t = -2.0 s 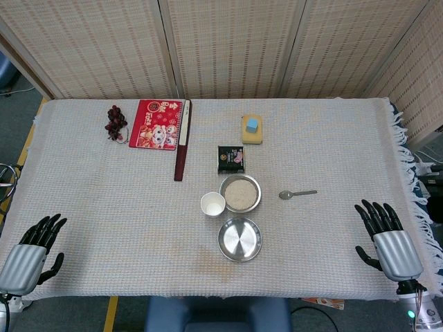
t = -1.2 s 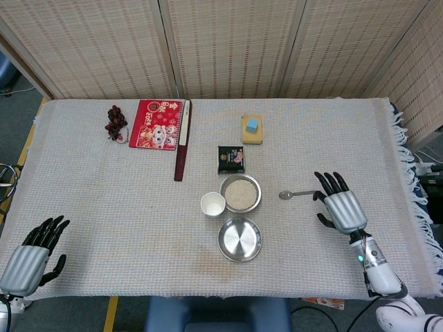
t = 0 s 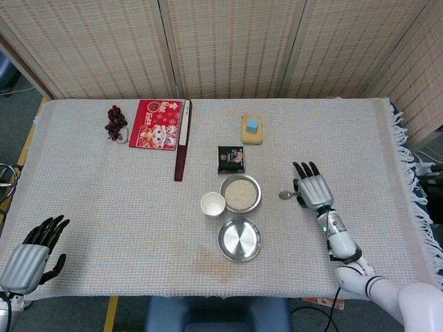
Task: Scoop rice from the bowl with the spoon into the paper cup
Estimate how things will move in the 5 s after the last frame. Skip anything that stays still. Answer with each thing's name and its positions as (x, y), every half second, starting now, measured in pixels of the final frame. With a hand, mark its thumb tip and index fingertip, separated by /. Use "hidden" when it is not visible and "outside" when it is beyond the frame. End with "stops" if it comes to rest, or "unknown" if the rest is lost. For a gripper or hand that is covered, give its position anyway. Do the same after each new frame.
metal spoon: (297, 194) (297, 195) (298, 194) (299, 194) (300, 194) (300, 192) (298, 187) (279, 178) (256, 174) (252, 178) (251, 185)
right robot hand: (298, 196)/(296, 190) (298, 196)/(297, 192) (299, 196)/(298, 192) (301, 196)/(299, 192) (302, 196)/(300, 191) (302, 194)/(300, 190) (300, 189)/(298, 185) (280, 180)/(279, 176) (256, 177)/(254, 172) (251, 182)/(248, 177) (253, 187)/(249, 183)

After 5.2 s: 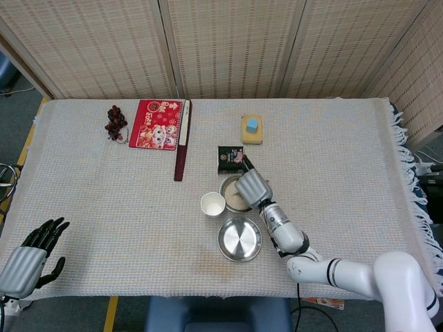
metal spoon: (251, 188) (257, 187) (249, 185) (229, 187) (224, 188) (224, 190) (224, 190) (227, 194) (240, 216) (244, 233) (241, 238)
right robot hand: (253, 189)/(250, 185) (258, 189)/(255, 185) (251, 188)/(248, 183) (231, 189)/(228, 184) (227, 190)/(223, 186) (227, 190)/(223, 187) (228, 189)/(226, 184) (228, 195)/(224, 190) (242, 219)/(238, 213) (246, 235)/(241, 229) (249, 236)/(235, 219)

